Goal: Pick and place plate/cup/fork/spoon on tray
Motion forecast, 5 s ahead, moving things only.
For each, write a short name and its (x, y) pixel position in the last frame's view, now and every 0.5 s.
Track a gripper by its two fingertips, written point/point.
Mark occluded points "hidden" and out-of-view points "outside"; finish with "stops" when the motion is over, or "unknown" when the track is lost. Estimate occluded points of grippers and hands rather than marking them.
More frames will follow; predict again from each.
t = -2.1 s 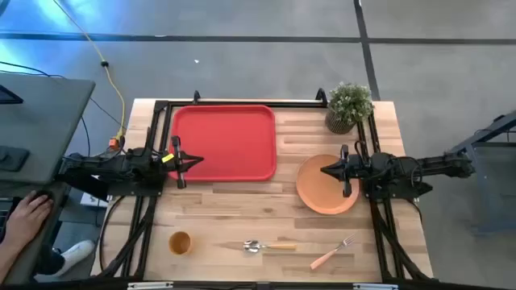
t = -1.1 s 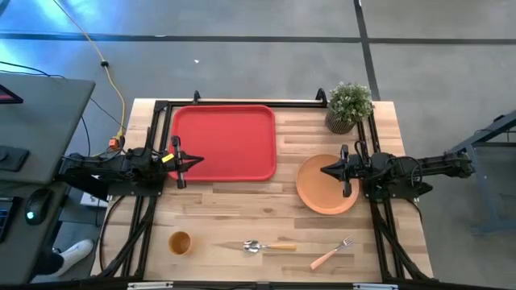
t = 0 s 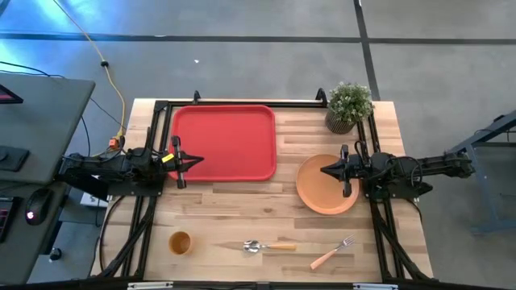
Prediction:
robot's left gripper: (204, 159)/(204, 159) (204, 159)/(204, 159) (203, 157)/(203, 157) (203, 157)/(203, 157) (201, 166)/(201, 166) (208, 162)/(208, 162) (214, 162)/(214, 162) (223, 160)/(223, 160) (232, 154)/(232, 157) (229, 145)/(232, 152) (227, 138)/(230, 145)
robot's right gripper: (321, 170)/(321, 170) (321, 170)/(321, 170) (321, 170)/(321, 170) (327, 145)/(327, 145) (339, 131)/(339, 131) (330, 138)/(330, 138) (333, 138)/(333, 138) (304, 148)/(304, 148) (311, 150)/(312, 150) (315, 182)/(319, 180) (330, 211)/(334, 205)

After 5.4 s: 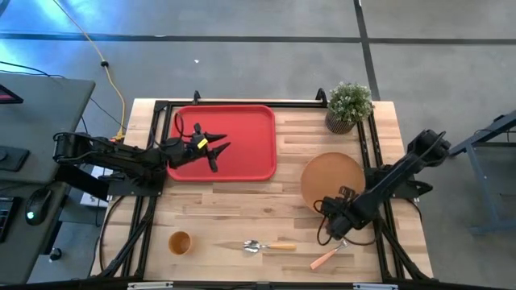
orange plate: (332, 183) (330, 181) (330, 180) (306, 165) (281, 150) (243, 140) (228, 139) stops
robot's left gripper: (227, 136)/(230, 143) (227, 136)/(230, 142) (227, 137)/(230, 143) (227, 138)/(230, 145) (224, 128)/(227, 135) (221, 128)/(225, 134) (222, 130)/(225, 136) (218, 131)/(222, 137) (213, 129)/(218, 135) (218, 128)/(222, 133) (222, 131)/(226, 137)
robot's right gripper: (331, 215)/(333, 209) (328, 213)/(330, 207) (328, 210)/(330, 203) (324, 201)/(325, 199) (283, 177)/(283, 177) (247, 159)/(247, 159) (231, 165)/(231, 165) (232, 164)/(232, 159) (246, 160)/(247, 152) (276, 197)/(279, 191) (297, 231)/(300, 226)

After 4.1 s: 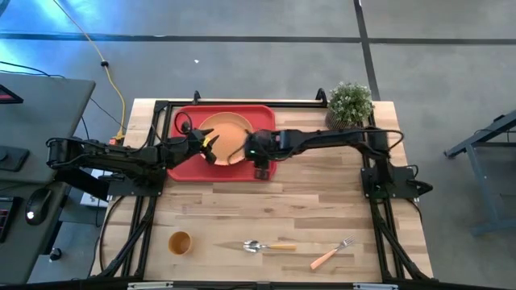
spoon with orange handle: (269, 246) (269, 246) (269, 246) (269, 246) (269, 246) (269, 246) (268, 244) (263, 231) (254, 195) (254, 156) (260, 135)
robot's left gripper: (214, 130)/(218, 136) (218, 127)/(222, 133) (223, 132)/(226, 138) (222, 128)/(225, 134) (224, 132)/(227, 138) (227, 145)/(229, 152) (228, 155)/(229, 162) (227, 151)/(228, 158) (223, 138)/(226, 145) (218, 124)/(223, 130) (218, 124)/(222, 129)
robot's right gripper: (256, 162)/(257, 154) (279, 208)/(281, 202) (292, 228)/(294, 222) (262, 231)/(260, 225) (249, 239)/(243, 229) (250, 252)/(244, 242) (250, 249)/(249, 245) (242, 229)/(242, 229) (233, 188)/(233, 188) (236, 139)/(236, 139) (252, 111)/(252, 111)

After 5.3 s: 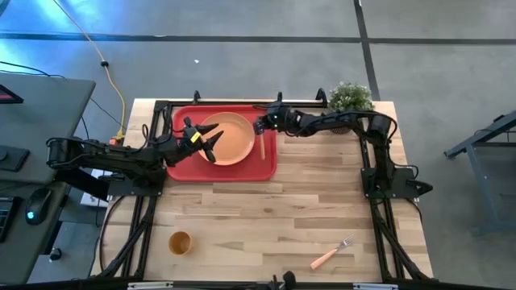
spoon with orange handle: (262, 139) (258, 144) (257, 146) (259, 145) (259, 143) (259, 143) (259, 143) (261, 139) (265, 129) (265, 129) (262, 135)
robot's left gripper: (219, 125)/(223, 131) (219, 124)/(223, 130) (217, 120)/(221, 125) (216, 119)/(221, 125) (213, 113)/(218, 118) stops
robot's right gripper: (259, 119)/(259, 119) (256, 125)/(256, 125) (255, 125)/(255, 125) (262, 113)/(263, 113) (257, 120)/(259, 119) (248, 120)/(249, 114) (250, 124)/(251, 119) (251, 127)/(251, 124) (252, 113)/(252, 113) (259, 115)/(259, 115) (258, 117)/(258, 117)

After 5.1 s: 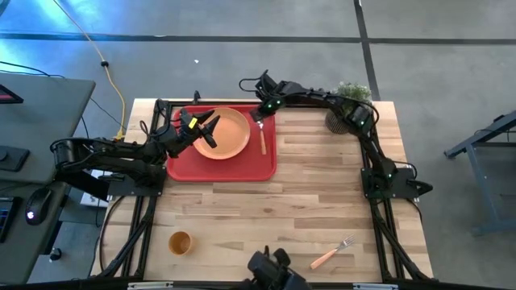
fork with pink handle: (331, 254) (331, 254) (331, 254) (331, 254) (331, 254) (331, 254) (331, 254) (327, 252) (320, 246) (302, 221) (285, 196)
robot's left gripper: (215, 111)/(220, 116) (216, 112)/(221, 117) (217, 114)/(221, 119) (218, 117)/(222, 122) (218, 117)/(223, 122) (221, 121)/(225, 126) (220, 118)/(224, 123) (219, 117)/(223, 122) (219, 116)/(223, 121) (219, 116)/(223, 121) (238, 132)/(240, 139)
robot's right gripper: (259, 116)/(259, 116) (255, 123)/(256, 123) (269, 127)/(274, 122) (279, 161)/(284, 154) (312, 212)/(315, 205) (339, 233)/(344, 227) (349, 239)/(356, 235) (350, 244)/(354, 241) (342, 236)/(342, 236) (326, 216)/(326, 216) (309, 184)/(309, 184)

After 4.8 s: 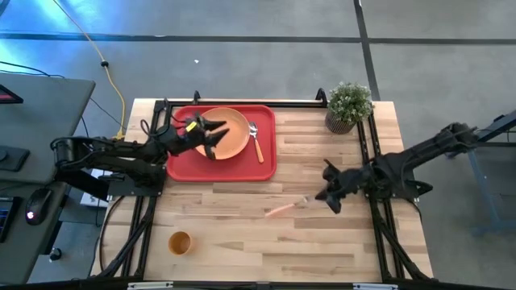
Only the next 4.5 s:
fork with pink handle: (291, 206) (276, 180) (273, 167) (270, 154) (266, 148) (263, 144) (259, 139) (263, 136) (266, 136) (267, 138)
robot's left gripper: (227, 123)/(230, 129) (261, 147)/(261, 155) (262, 162)/(262, 169) (261, 155)/(261, 160) (261, 142)/(262, 144) (261, 142)/(261, 143) (261, 144)/(261, 145) (254, 136)/(257, 142) (239, 126)/(246, 132) (235, 128)/(241, 134)
robot's right gripper: (316, 199)/(316, 199) (299, 173)/(299, 173) (293, 155)/(293, 155) (289, 150)/(289, 150) (288, 136)/(292, 130) (278, 132)/(279, 125) (263, 125)/(264, 121) (263, 116)/(263, 116) (259, 122)/(259, 122) (259, 124)/(261, 123)

